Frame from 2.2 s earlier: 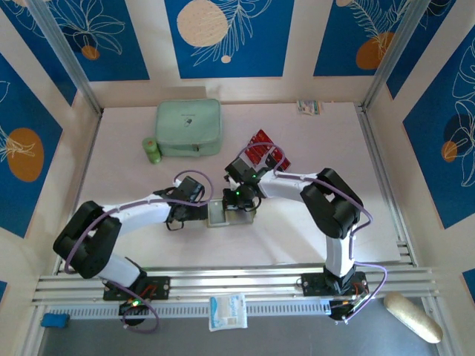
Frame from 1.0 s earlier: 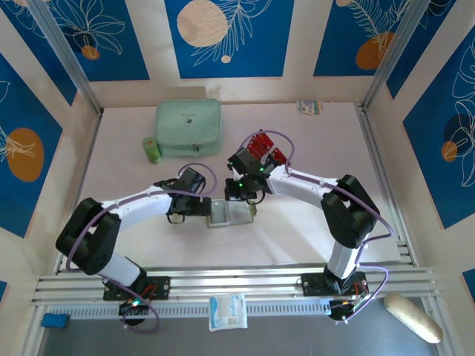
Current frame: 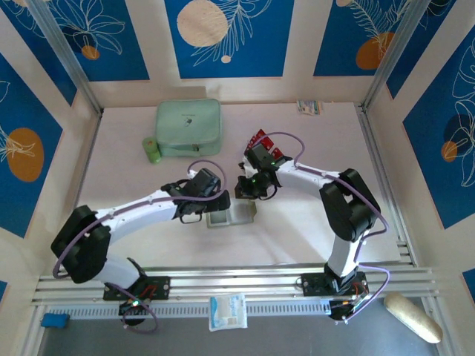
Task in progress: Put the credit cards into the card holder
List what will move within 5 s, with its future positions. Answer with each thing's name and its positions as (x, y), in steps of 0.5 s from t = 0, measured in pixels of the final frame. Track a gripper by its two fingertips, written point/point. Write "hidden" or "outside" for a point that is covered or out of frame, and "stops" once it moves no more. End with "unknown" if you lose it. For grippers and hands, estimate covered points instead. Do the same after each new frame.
robot's left gripper: (198, 204)/(223, 201) (204, 208)/(229, 205) (205, 208)/(230, 206) (205, 210)/(230, 209) (204, 212)/(228, 210) (204, 212)/(228, 210) (204, 212)/(228, 211) (203, 209)/(227, 208) (191, 208)/(217, 206) (180, 212)/(206, 208) (179, 214)/(205, 210)
robot's right gripper: (238, 197)/(240, 197) (242, 198)/(243, 198) (240, 203)/(241, 203) (239, 203)/(239, 203) (238, 198)/(243, 199) (237, 198)/(245, 200) (235, 200)/(243, 202) (233, 200)/(240, 202) (221, 199)/(232, 202) (211, 201)/(222, 203) (210, 202)/(221, 205)

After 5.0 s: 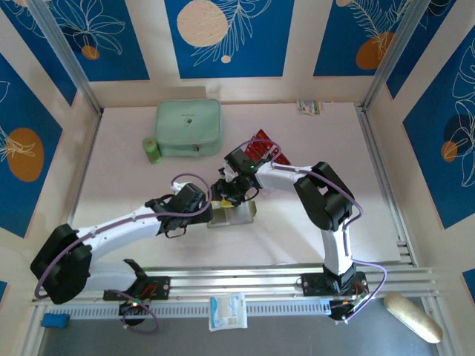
black credit card: (275, 165) (275, 165) hidden (275, 165) (275, 165) (275, 165) (275, 165) (275, 165) (275, 165) (268, 162) (261, 160)
robot's right gripper: (210, 202)/(221, 205) (210, 202)/(221, 205) (215, 188)/(226, 191) (252, 160)/(263, 161) (273, 158)/(281, 156) (273, 161)/(278, 160) (273, 162)/(278, 160) (273, 161)/(278, 159) (273, 161)/(278, 159) (275, 162)/(277, 161) (272, 162)/(273, 162)

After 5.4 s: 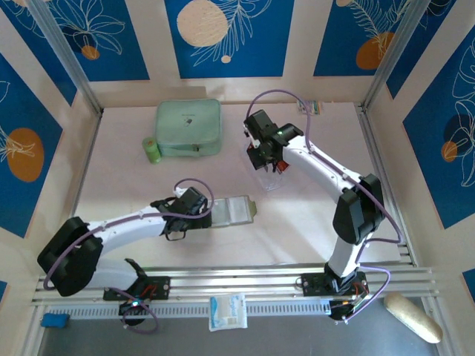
black credit card: (256, 157) (248, 178) (241, 193) (237, 196) (234, 200) (231, 202) (231, 202) (231, 203) (230, 203) (230, 205) (230, 207)
robot's left gripper: (178, 220)/(204, 217) (185, 210)/(211, 208) (186, 214)/(212, 213) (185, 216)/(211, 215) (184, 217)/(210, 216) (183, 217)/(209, 217) (183, 218)/(209, 217) (182, 217)/(209, 216) (184, 214)/(210, 213) (182, 218)/(208, 218) (182, 218)/(208, 218)
robot's right gripper: (263, 157)/(263, 156) (251, 179)/(252, 179) (249, 193)/(249, 194) (242, 194)/(242, 195) (238, 197)/(239, 197) (237, 199)/(237, 199) (236, 199)/(236, 199) (235, 199)/(236, 199) (235, 200)/(235, 200) (235, 203)/(236, 203) (235, 204)/(235, 204)

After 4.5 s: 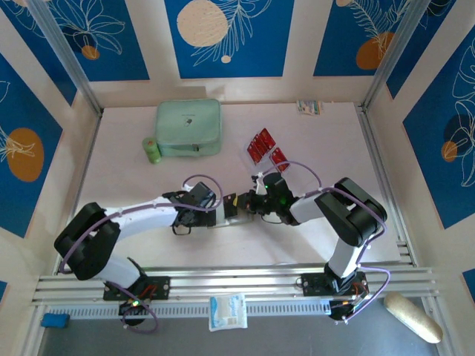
black credit card: (230, 205) (230, 207) (231, 209) (231, 210) (231, 210) (230, 210) (230, 211) (229, 211) (228, 211) (221, 212) (221, 213)
robot's right gripper: (235, 202)/(235, 203) (235, 204)/(235, 204) (236, 207)/(236, 207) (236, 208)/(237, 208) (237, 208)/(237, 208) (235, 208)/(235, 208) (227, 205)/(235, 208) (235, 205)/(237, 206) (234, 205)/(234, 205) (224, 209)/(224, 209) (228, 208)/(229, 208)

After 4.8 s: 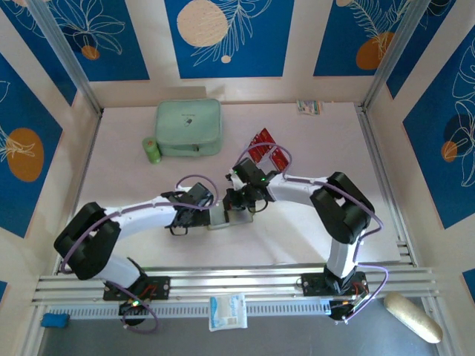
black credit card: (222, 212) (220, 213) (218, 214) (217, 215) (216, 215) (215, 215) (213, 216) (212, 219) stops
robot's left gripper: (175, 220)/(201, 217) (175, 218)/(201, 215) (174, 220)/(201, 218) (175, 219)/(201, 218) (169, 217)/(196, 214) (164, 217)/(191, 212) (165, 215)/(191, 211) (168, 207)/(194, 204) (171, 202)/(197, 197) (185, 202)/(208, 193) (186, 208)/(207, 197)
robot's right gripper: (226, 208)/(226, 208) (230, 210)/(230, 210) (227, 211)/(228, 211) (224, 212)/(224, 212) (225, 205)/(225, 205) (226, 207)/(227, 207) (222, 210)/(223, 210) (222, 204)/(225, 204) (231, 197)/(241, 196) (244, 202)/(250, 202) (242, 199)/(252, 198)

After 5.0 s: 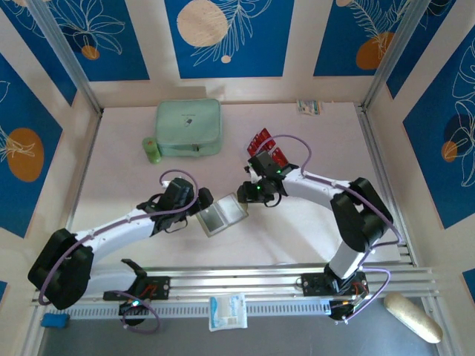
robot's left gripper: (186, 208)/(207, 197) (189, 210)/(210, 199) (194, 207)/(215, 196) (195, 209)/(217, 199) (197, 209)/(218, 199) (199, 208)/(220, 198) (202, 206)/(223, 197) (198, 207)/(220, 199) (200, 208)/(223, 201) (206, 208)/(229, 201) (215, 197)/(235, 188)
robot's right gripper: (242, 199)/(252, 198) (248, 198)/(248, 198) (253, 208)/(261, 208) (246, 208)/(246, 208) (238, 212)/(238, 212) stops

